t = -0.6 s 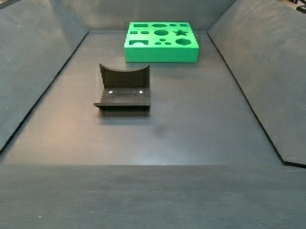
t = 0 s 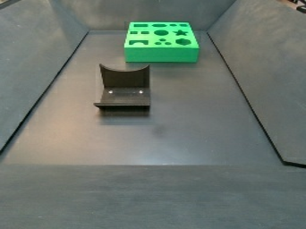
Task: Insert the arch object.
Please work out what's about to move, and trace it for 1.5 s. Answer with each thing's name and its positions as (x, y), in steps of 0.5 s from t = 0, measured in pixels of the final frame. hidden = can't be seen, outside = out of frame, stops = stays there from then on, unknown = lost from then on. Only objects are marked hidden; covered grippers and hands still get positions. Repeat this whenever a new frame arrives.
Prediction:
green arch block: hidden (143, 7) (141, 16) (138, 26)

